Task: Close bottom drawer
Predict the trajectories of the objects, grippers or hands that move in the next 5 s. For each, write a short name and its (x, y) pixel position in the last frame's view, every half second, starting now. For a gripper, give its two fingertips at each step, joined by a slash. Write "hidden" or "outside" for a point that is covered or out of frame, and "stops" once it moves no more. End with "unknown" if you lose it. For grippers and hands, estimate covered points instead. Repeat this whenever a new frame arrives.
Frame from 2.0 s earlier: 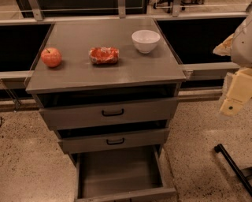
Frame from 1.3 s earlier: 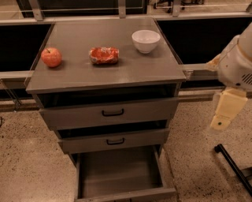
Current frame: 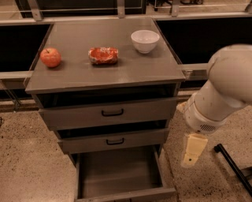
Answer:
robot gripper with tan fingers: (177, 107)/(185, 166) (165, 129)/(172, 181) (158, 138)/(165, 186) (154, 141)/(160, 186) (150, 145)/(151, 187) (148, 154)/(152, 196) (147, 154)/(151, 196) (148, 160)/(150, 197) (145, 174)/(146, 200) (144, 184)/(145, 192) (144, 186)/(144, 189)

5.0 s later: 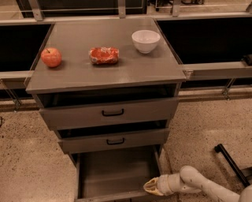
grey bottom drawer with black handle: (120, 176) (120, 176) (120, 176) (120, 176) (120, 176) (120, 174) (120, 172) (119, 169) (119, 165) (118, 161) (117, 158)
robot gripper with tan fingers: (144, 186)/(144, 189) (144, 193)/(145, 196) (145, 198)/(146, 200) (146, 200)/(147, 200) (143, 200)/(143, 200) (142, 195)/(143, 198) (142, 192)/(143, 195) (140, 188)/(141, 191) (139, 183)/(139, 186) (138, 177)/(138, 180) (138, 172)/(138, 175)

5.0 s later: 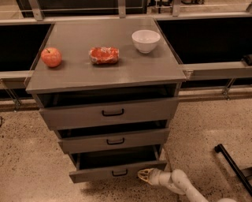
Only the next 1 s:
grey bottom drawer with black handle: (117, 158) (117, 155) (117, 152)
robot gripper with tan fingers: (138, 172)/(138, 175) (140, 166)/(138, 183) (143, 159)/(139, 192)

